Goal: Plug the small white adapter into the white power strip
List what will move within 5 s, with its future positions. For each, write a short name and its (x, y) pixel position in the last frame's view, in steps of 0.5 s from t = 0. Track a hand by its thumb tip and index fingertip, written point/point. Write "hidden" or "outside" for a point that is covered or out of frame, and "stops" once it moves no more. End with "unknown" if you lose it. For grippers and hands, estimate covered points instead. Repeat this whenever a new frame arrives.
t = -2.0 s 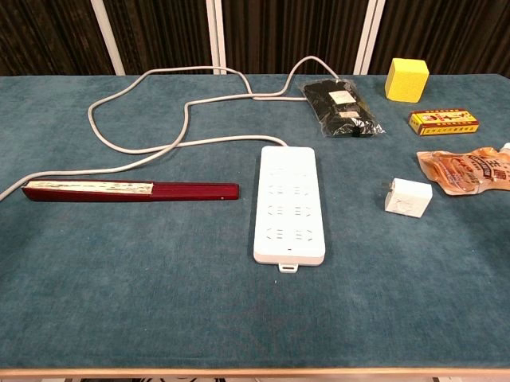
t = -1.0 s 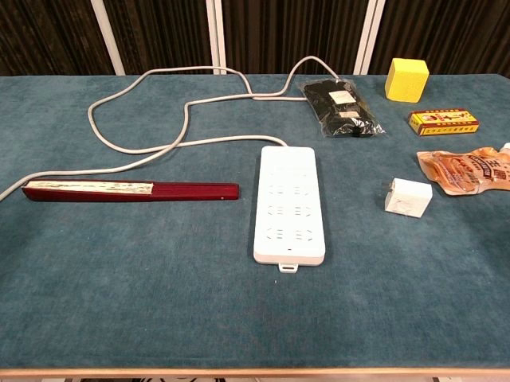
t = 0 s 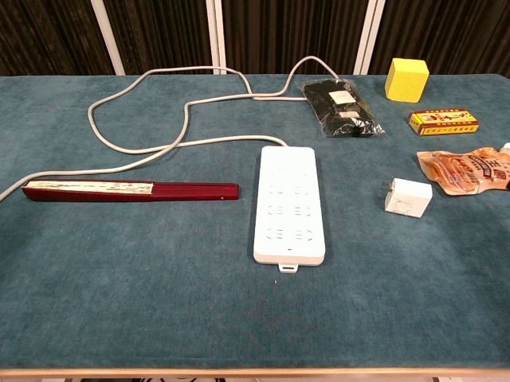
small white adapter: (408, 197) (408, 197) (408, 197) (408, 197) (400, 194) (388, 188) (380, 187) stops
black five-fingered robot hand: (508, 259)/(507, 187) (497, 264)/(470, 194) (483, 268)/(448, 200) (471, 265)/(437, 199) (456, 258)/(423, 194) (436, 241)/(405, 178) (415, 209)/(392, 148) (401, 178)/(398, 123) (387, 180)/(393, 133) (379, 197)/(384, 162) (379, 187)/(381, 166)

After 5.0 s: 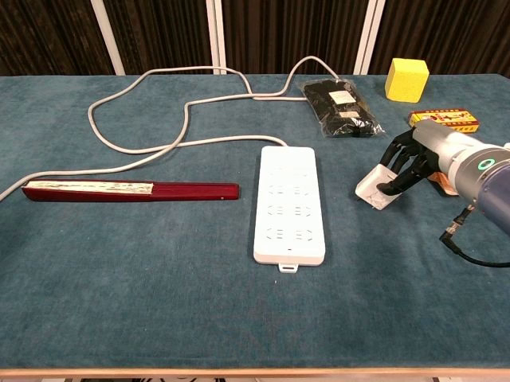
small white adapter: (380, 187) (380, 187) (381, 189) (377, 186) (369, 173) (355, 152) (336, 147) (314, 143) (294, 145) (290, 141) (295, 139)
black five-fingered robot hand: (379, 187)/(381, 166) (372, 193)/(375, 169) (371, 191)/(375, 171) (367, 188)/(371, 167) (360, 177)/(362, 153) (344, 156)/(344, 130) (324, 150)/(321, 124) (300, 147)/(300, 121) (282, 150)/(279, 124) (280, 146)/(277, 121) (284, 143)/(283, 118)

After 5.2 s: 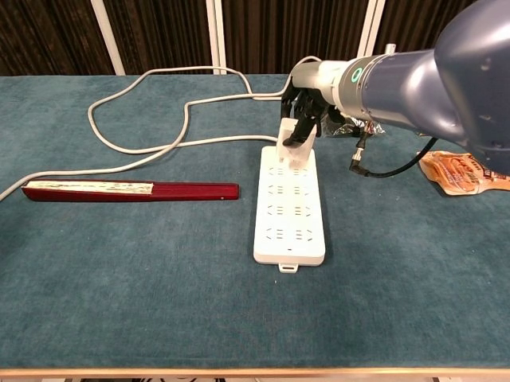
small white adapter: (296, 140) (300, 143) (307, 146) (307, 149) (308, 152) (309, 153) (310, 154) (308, 156) (305, 159) stops
black five-fingered robot hand: (284, 143)/(284, 119) (290, 147)/(288, 123) (296, 150)/(294, 127) (296, 153)/(294, 129) (297, 157)/(295, 132) (298, 157)/(296, 133) (299, 158)/(296, 134) (298, 161)/(294, 137) (295, 165)/(291, 141) stops

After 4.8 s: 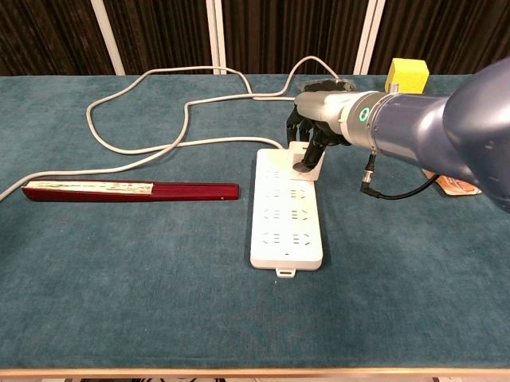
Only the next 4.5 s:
small white adapter: (306, 162) (304, 162) (304, 164) (304, 164) (301, 168) (311, 171) stops
white power strip: (286, 212) (285, 213) (285, 213) (285, 213) (283, 218) (292, 221) stops
black five-fingered robot hand: (296, 167)/(291, 143) (293, 169)/(288, 145) (294, 173)/(289, 146) (293, 175)/(288, 147) (292, 177)/(286, 151) (304, 183)/(293, 153) (325, 181)/(300, 119) (391, 143)/(362, 61) (487, 134)/(457, 22) outside

